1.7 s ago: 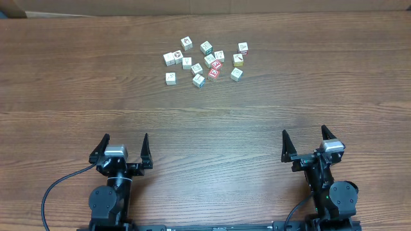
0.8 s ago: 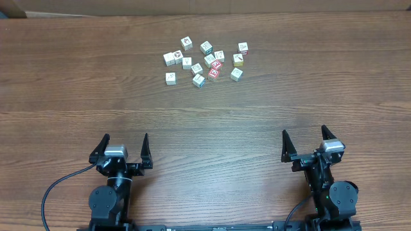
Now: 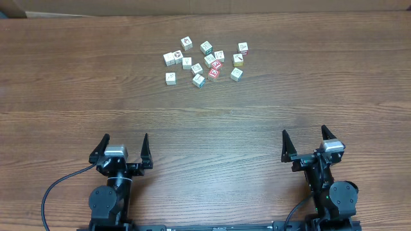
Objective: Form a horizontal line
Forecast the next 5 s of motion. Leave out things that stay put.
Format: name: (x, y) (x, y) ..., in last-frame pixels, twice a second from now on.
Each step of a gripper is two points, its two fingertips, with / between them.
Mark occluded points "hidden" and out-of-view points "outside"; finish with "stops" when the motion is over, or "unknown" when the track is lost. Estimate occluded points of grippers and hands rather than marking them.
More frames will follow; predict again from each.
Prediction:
robot's left gripper: (111, 136)/(145, 136) (110, 127)/(146, 131) (87, 130)/(135, 143) (85, 97)/(132, 102) (125, 103)/(154, 100) (145, 109)/(168, 102) (158, 85)/(172, 79) (151, 36)/(174, 33) (178, 22)/(213, 25) (195, 46)/(211, 48) (198, 51)/(212, 52)

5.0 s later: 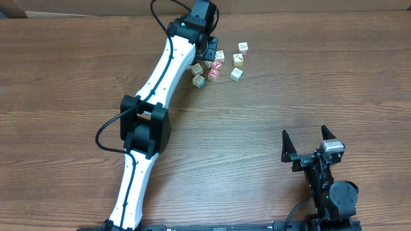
robot's left gripper: (198, 51)/(212, 52) (200, 37)/(217, 40) (198, 43)/(212, 46) (198, 38)/(212, 43) (200, 39)/(214, 44) (202, 46)/(214, 51) (200, 45)/(214, 50) (201, 44)/(212, 49) (194, 42)/(206, 46) (197, 44)/(205, 47) (196, 41)/(204, 43)

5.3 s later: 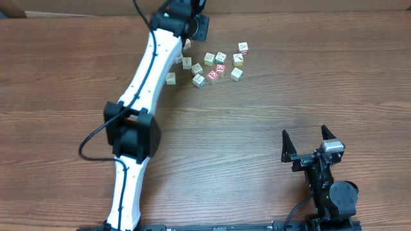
robot's left gripper: (192, 27)/(199, 28) (175, 43)/(182, 43) (168, 68)/(175, 68) (181, 89)/(187, 89) (192, 115)/(198, 115) (196, 115)/(201, 114) (195, 111)/(200, 110) (195, 111)/(201, 110) (191, 112)/(204, 110) (195, 110)/(202, 109) (193, 106)/(200, 105)

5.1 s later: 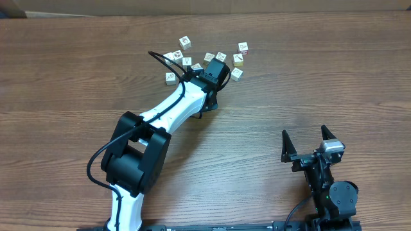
robot's left gripper: (193, 105)/(200, 104) (193, 104)/(200, 103) (193, 105)/(200, 104) (192, 105)/(200, 104) (192, 106)/(200, 104) (190, 106)/(203, 104) (192, 106)/(202, 105) (193, 106)/(201, 105) (194, 106)/(202, 105) (189, 107)/(207, 106) (184, 88)/(203, 86)

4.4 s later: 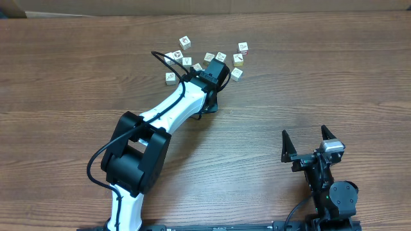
robot's left gripper: (191, 107)/(205, 106) (185, 100)/(204, 98) (175, 4)/(179, 3) (155, 20)/(183, 19) (154, 61)/(174, 58) (159, 63)/(174, 60) (160, 62)/(175, 58) (157, 64)/(173, 59) (144, 69)/(161, 63) (148, 62)/(161, 60) (155, 62)/(163, 61)

